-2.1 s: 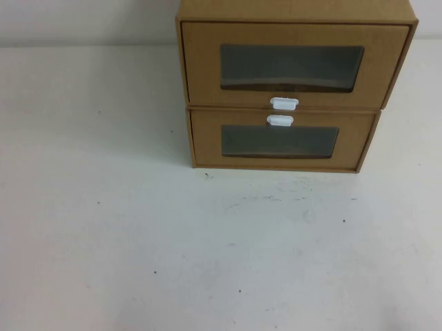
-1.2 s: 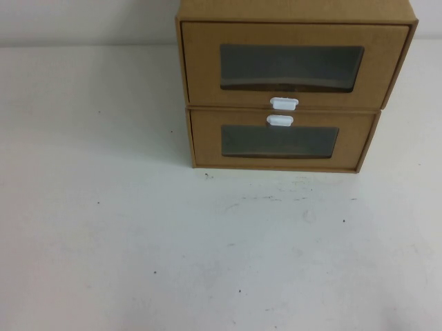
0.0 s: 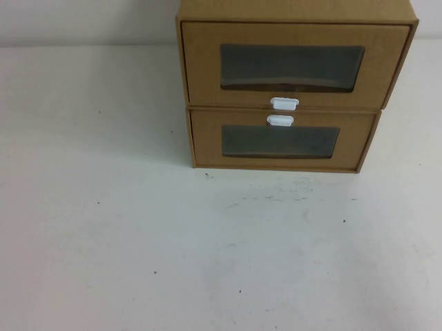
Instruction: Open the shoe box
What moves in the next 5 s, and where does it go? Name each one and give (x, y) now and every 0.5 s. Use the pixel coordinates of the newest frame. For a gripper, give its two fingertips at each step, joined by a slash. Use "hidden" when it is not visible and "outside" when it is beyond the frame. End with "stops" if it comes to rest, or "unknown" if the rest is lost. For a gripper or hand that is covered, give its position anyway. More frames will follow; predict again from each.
robot's left gripper: outside outside outside (32, 4)/(32, 4) outside outside outside outside outside outside outside
robot's right gripper: outside outside outside outside (415, 148)/(415, 148) (361, 168)/(361, 168) (358, 172)/(358, 172) (345, 183)/(345, 183) (313, 174)/(313, 174) (333, 147)/(333, 147) (361, 116)/(361, 116)

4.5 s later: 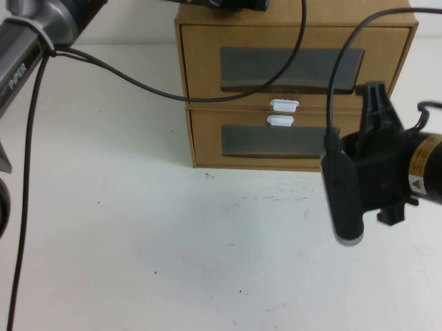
robot's right gripper: (333, 147)/(333, 147) (361, 116)/(361, 116) (328, 153)/(328, 153) (310, 155)/(317, 137) (295, 148)/(303, 128) (298, 148)/(301, 128) (314, 134)/(320, 118) (288, 145)/(292, 128) (299, 142)/(312, 115) (293, 124)/(320, 103) (303, 141)/(324, 111)

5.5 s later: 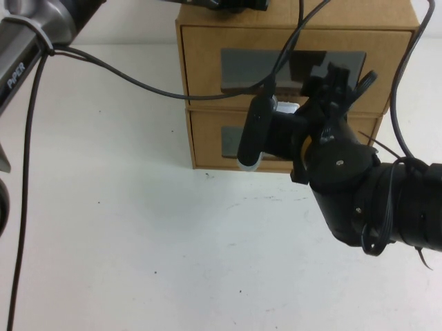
robot's right gripper: (303, 123)/(314, 87) (298, 127)/(299, 91) (271, 168)/(269, 132) (311, 191)/(316, 157) (297, 167)/(306, 134) (289, 152)/(298, 118) (285, 154)/(295, 120) (272, 163)/(280, 129) (281, 160)/(288, 127) (286, 143)/(299, 111) (286, 145)/(294, 111)

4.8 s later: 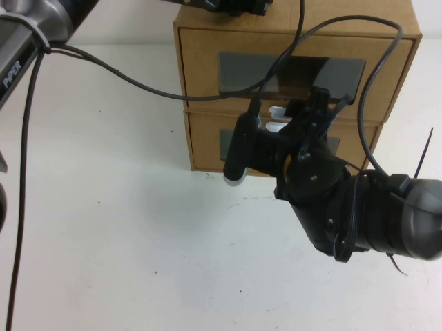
robot's right gripper: (286, 144)/(298, 110) (290, 143)/(298, 108) (281, 161)/(287, 127) (295, 149)/(302, 119) (283, 139)/(289, 116) (282, 139)/(288, 114) (282, 138)/(288, 113) (281, 137)/(286, 113) (284, 132)/(288, 113) (286, 122)/(288, 114) (288, 122)/(290, 113)

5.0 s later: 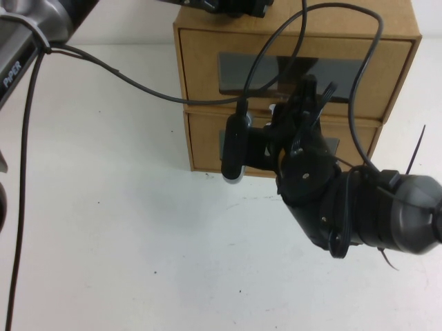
robot's right gripper: (288, 122)/(290, 113) (288, 131)/(290, 123) (287, 167)/(287, 167) (293, 152)/(298, 134) (279, 141)/(285, 123) (286, 141)/(292, 123) (289, 141)/(295, 122) (296, 143)/(303, 119) (286, 152)/(297, 118) (280, 138)/(288, 106) (288, 154)/(294, 125)

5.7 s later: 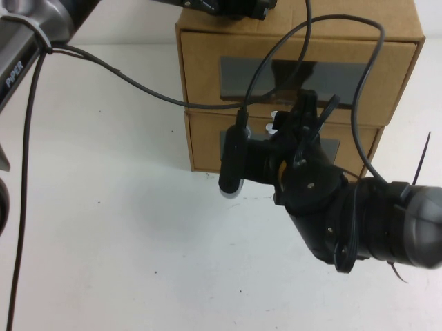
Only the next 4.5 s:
brown cardboard shoe box with drawers: (294, 89) (293, 89) (293, 89) (294, 90) (295, 91) (297, 97) (296, 101) (296, 105) stops
robot's left gripper: (255, 11)/(255, 11) (255, 11)/(255, 11) (254, 9)/(254, 9) (253, 8)/(253, 8) (255, 11)/(255, 11) (256, 12)/(256, 12) (256, 12)/(256, 12) (256, 12)/(256, 12) outside outside
robot's right gripper: (282, 141)/(287, 119) (286, 138)/(291, 116) (282, 128)/(286, 107) (288, 112)/(288, 110) (287, 133)/(287, 132) (280, 183)/(281, 182) (274, 186)/(277, 178) (234, 218)/(262, 158) (278, 152)/(312, 106) outside

